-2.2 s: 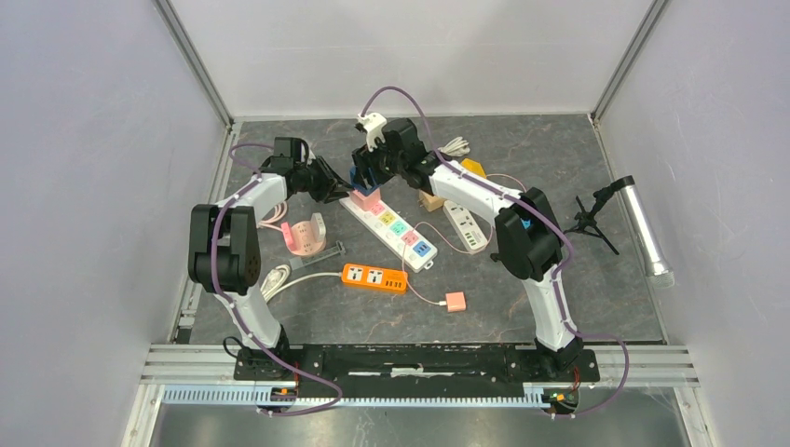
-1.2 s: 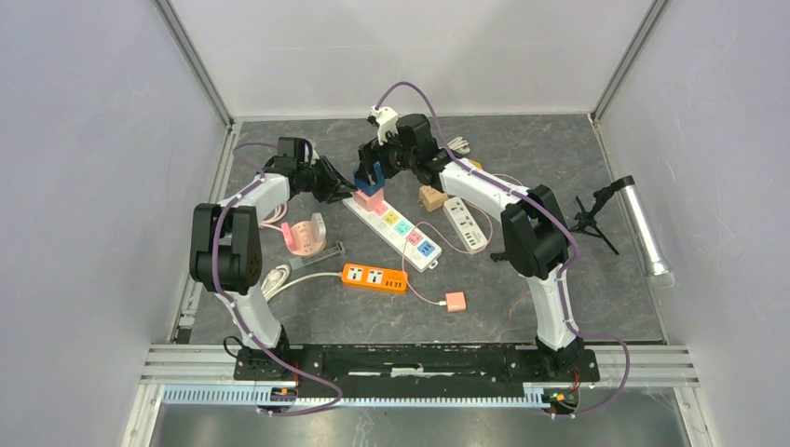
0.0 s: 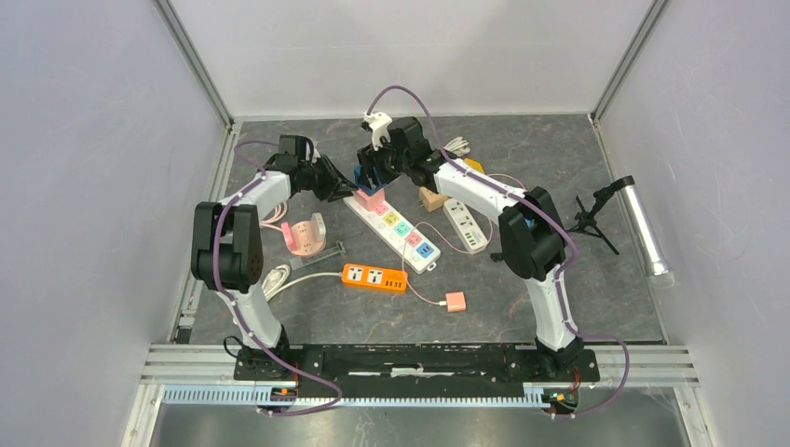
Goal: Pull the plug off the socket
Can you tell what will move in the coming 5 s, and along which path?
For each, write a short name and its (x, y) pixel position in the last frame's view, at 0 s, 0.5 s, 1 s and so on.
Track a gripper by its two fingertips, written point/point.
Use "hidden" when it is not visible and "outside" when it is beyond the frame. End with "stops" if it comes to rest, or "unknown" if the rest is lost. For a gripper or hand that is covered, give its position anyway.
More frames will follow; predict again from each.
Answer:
robot's right gripper: (360, 178)/(376, 167) (360, 177)/(376, 167) (361, 176)/(377, 166) (364, 178)/(379, 168) (366, 179)/(381, 168) (369, 170)/(385, 163) (371, 178)/(387, 166) (372, 163)/(394, 148) (369, 182)/(389, 165) stops

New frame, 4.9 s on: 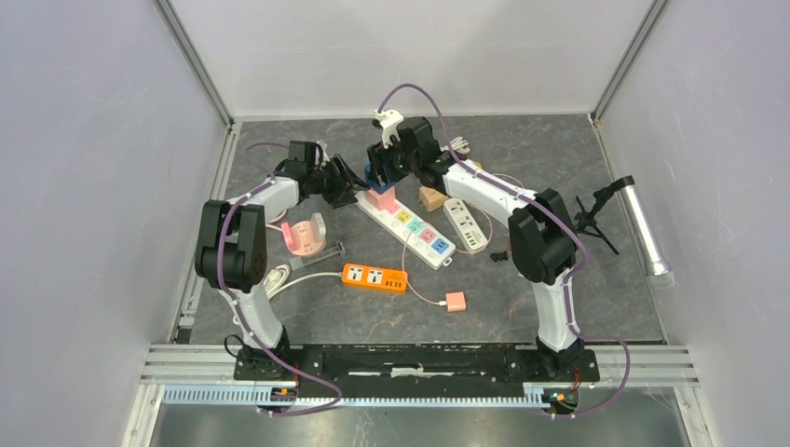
blue cube plug adapter: (379, 178) (379, 178) (381, 178) (383, 179) (385, 179) (378, 160) (378, 138) (395, 149) (400, 167) (399, 175) (396, 173)
robot's left gripper: (359, 200)/(370, 189) (363, 197)/(369, 190) (365, 197)/(370, 191) (366, 199)/(372, 193) (369, 199)/(374, 193) (369, 200)/(373, 196) (370, 198)/(373, 194) (356, 199)/(372, 186) (335, 194)/(360, 178) (330, 202)/(356, 186) (330, 205)/(356, 189)
robot's right gripper: (369, 177)/(385, 166) (368, 176)/(384, 166) (372, 176)/(387, 166) (374, 178)/(388, 167) (378, 174)/(393, 166) (373, 173)/(388, 164) (371, 120)/(386, 111) (397, 129)/(413, 125) (394, 167)/(409, 166) stops

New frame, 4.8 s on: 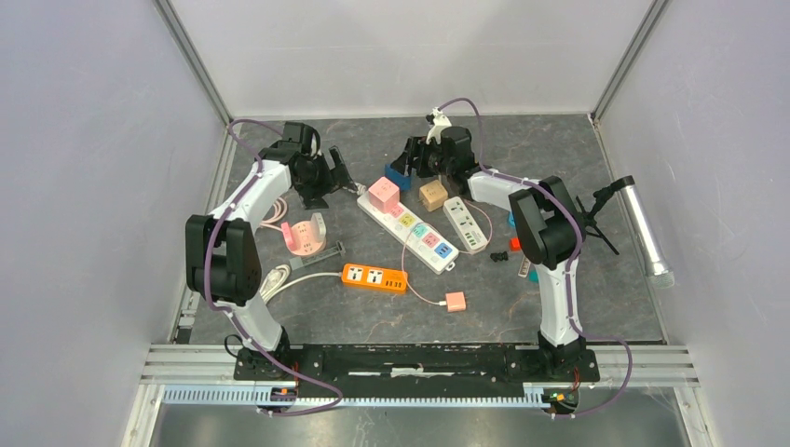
blue cube plug adapter: (397, 177) (393, 168) (389, 162) stops
robot's left gripper: (330, 204)/(356, 189) (328, 206)/(354, 191) (332, 205)/(356, 190) (349, 209)/(364, 197) (355, 207)/(366, 198) (359, 204)/(365, 199) stops
robot's right gripper: (392, 166)/(410, 164) (392, 150)/(413, 144) (368, 190)/(389, 173) (374, 200)/(392, 186) (372, 195)/(386, 184) (368, 192)/(384, 180) (368, 192)/(382, 181) (368, 195)/(383, 182) (369, 193)/(383, 182) stops

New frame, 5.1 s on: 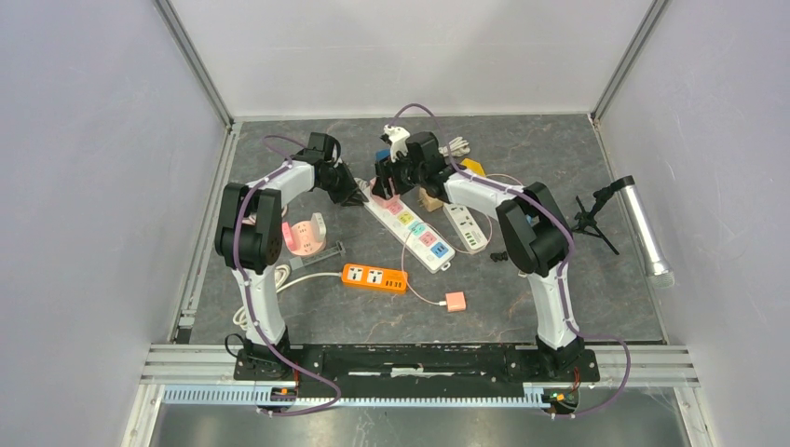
robot's right gripper: (373, 192)/(388, 182) (375, 191)/(391, 183) (376, 192)/(391, 182) (377, 193)/(392, 182) (373, 189)/(388, 182) (375, 181)/(389, 178) (368, 164)/(377, 158) (376, 181)/(396, 169) (375, 187)/(388, 177) (377, 179)/(391, 171) (379, 170)/(392, 159)

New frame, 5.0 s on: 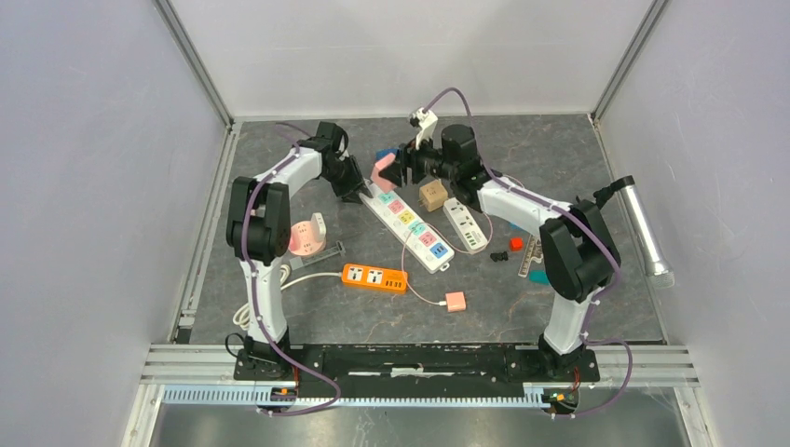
pink cube plug adapter: (385, 172) (377, 233) (380, 236) (372, 228) (367, 222) stops
round pink socket: (305, 238) (305, 238) (305, 238) (305, 238) (305, 239) (307, 239) (314, 240) (325, 240) stops
small white plug: (318, 225) (318, 225) (318, 225) (318, 225) (319, 225) (320, 227) (328, 227) (338, 227) (339, 226) (340, 224) (341, 219)
robot's left gripper: (362, 201)/(371, 196) (325, 177)/(342, 170) (288, 195)/(321, 183) (274, 210)/(308, 196) (269, 233)/(302, 217) (270, 240)/(302, 223) (283, 243)/(314, 226) (297, 245)/(325, 229) (306, 244)/(324, 233) (312, 246)/(326, 237) (313, 246)/(325, 237)
robot's right gripper: (380, 173)/(393, 163) (370, 233)/(380, 218) (370, 239)/(386, 218) (345, 202)/(364, 190) (313, 228)/(333, 220) (313, 221)/(319, 219) (330, 216)/(330, 216) (332, 219)/(342, 215) (332, 221)/(339, 219) stops

